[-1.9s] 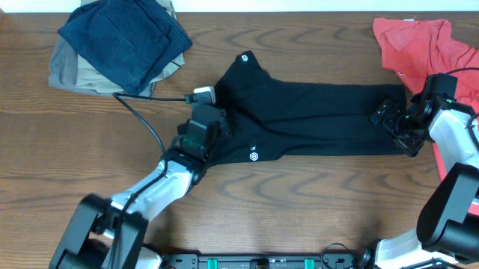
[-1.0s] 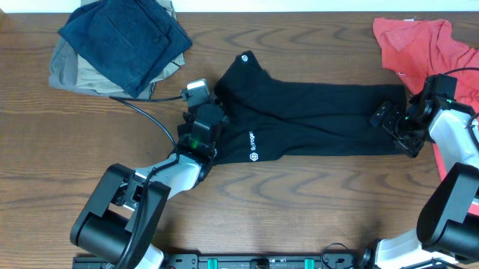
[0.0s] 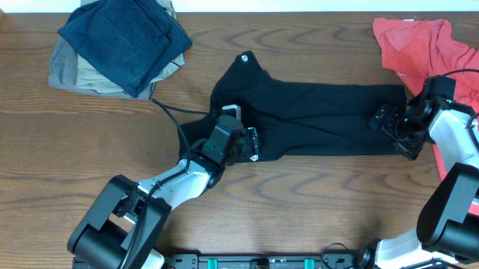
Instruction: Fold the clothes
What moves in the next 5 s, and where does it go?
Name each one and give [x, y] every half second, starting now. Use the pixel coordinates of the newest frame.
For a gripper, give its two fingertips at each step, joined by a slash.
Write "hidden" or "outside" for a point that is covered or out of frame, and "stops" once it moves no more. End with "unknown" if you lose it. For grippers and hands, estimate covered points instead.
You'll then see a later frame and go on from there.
robot's left gripper: [245, 131]/[268, 130] [249, 128]/[271, 126] [256, 122]/[271, 120] [257, 114]/[264, 114] [255, 113]/[264, 112] [256, 121]/[269, 118] [254, 118]/[267, 115] [254, 119]/[267, 116] [262, 113]/[263, 113] [260, 91]/[261, 91] [243, 88]/[272, 90]

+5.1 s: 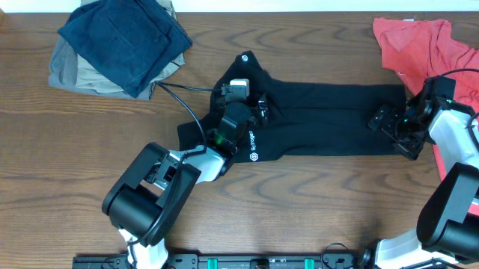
robot's left gripper: [242, 87]/[273, 91] [214, 119]/[250, 124] [211, 115]/[247, 121] [187, 44]/[221, 47] [211, 54]/[239, 61] [226, 61]/[252, 72] [223, 61]/[250, 72] [246, 74]/[247, 74] [243, 74]/[243, 74] stops
robot's right gripper: [369, 126]/[395, 148] [368, 127]/[395, 148] [367, 122]/[394, 142] [385, 73]/[420, 89] [384, 76]/[417, 90] [384, 80]/[417, 94] [384, 80]/[416, 93] [386, 79]/[419, 91] [381, 84]/[415, 91] [381, 87]/[411, 92] [387, 90]/[406, 93]

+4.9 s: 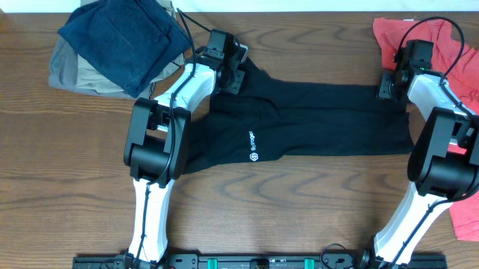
black t-shirt with white logo: [287, 120] [287, 120] [287, 120] [288, 121] [286, 124] [282, 125] [279, 126] [274, 132] [269, 137] stops
robot's left gripper: [242, 76]/[242, 76] [241, 76]/[242, 76] [241, 76]/[242, 76] [237, 78]/[238, 79] [229, 80]/[230, 80] [214, 93]/[215, 93] [211, 86]/[212, 86] [208, 106]/[209, 106] [203, 145]/[209, 145] [197, 150]/[210, 150] [194, 109]/[221, 112]
robot's right gripper: [385, 90]/[404, 93] [392, 90]/[414, 96] [394, 90]/[403, 92] [399, 91]/[399, 91] [402, 98]/[402, 98] [407, 94]/[407, 94] [410, 91]/[410, 91] [405, 99]/[405, 99] [406, 111]/[406, 111] [395, 115]/[429, 132] [381, 110]/[415, 124]

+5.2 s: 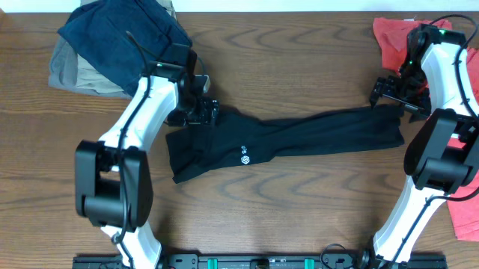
black t-shirt with white logo: [268, 138] [268, 138] [239, 146] [226, 146] [226, 146] [226, 147] [222, 148] [216, 148] [213, 147] [215, 147] [222, 148]
robot's left gripper: [197, 115]/[223, 117] [212, 131]/[213, 131] [182, 141]/[183, 141] [165, 140]/[166, 140] [165, 140]/[166, 139] [165, 139]/[166, 139] [160, 140]/[161, 140] [138, 128]/[160, 124] [155, 125]/[175, 120] [222, 137]/[223, 137] [227, 141]/[228, 141]
robot's right gripper: [375, 108]/[409, 121] [373, 108]/[388, 113] [363, 108]/[380, 113] [319, 102]/[324, 102] [308, 113]/[312, 113] [335, 129]/[335, 129] [357, 139]/[357, 139] [361, 122]/[377, 126] [334, 110]/[354, 114] [299, 124]/[308, 125] [290, 132]/[295, 132]

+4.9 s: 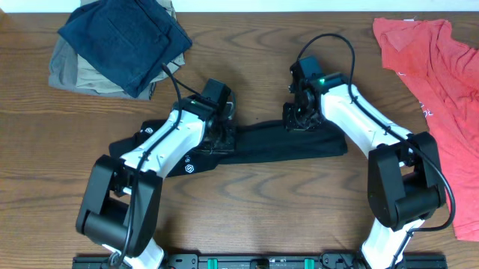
black t-shirt with white logo: [222, 148] [223, 148] [223, 149] [223, 149] [223, 149] [231, 149] [240, 148] [243, 148] [236, 149] [229, 150] [225, 150]
robot's left gripper: [234, 142]/[235, 142] [212, 147]/[212, 147] [189, 143]/[190, 143] [166, 135]/[202, 131] stops
robot's right gripper: [289, 130]/[296, 130] [296, 140]/[299, 140] [346, 146]/[346, 146] [344, 125]/[378, 135] [341, 120]/[370, 130] [324, 134]/[346, 141] [340, 142]/[340, 142] [368, 119]/[368, 119] [320, 124]/[320, 124] [289, 128]/[289, 128] [262, 133]/[267, 133]

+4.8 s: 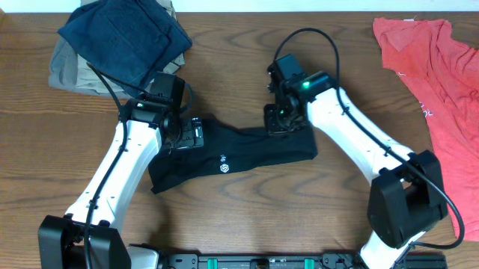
robot's right gripper: [274, 131]/[276, 130] [248, 136]/[272, 133] [282, 123]/[303, 123] [278, 128]/[282, 128] [257, 138]/[259, 138] [264, 124]/[287, 125] [268, 156]/[269, 155] [278, 158]/[279, 158] [304, 131]/[304, 131] [299, 161]/[299, 161] [297, 129]/[303, 130]

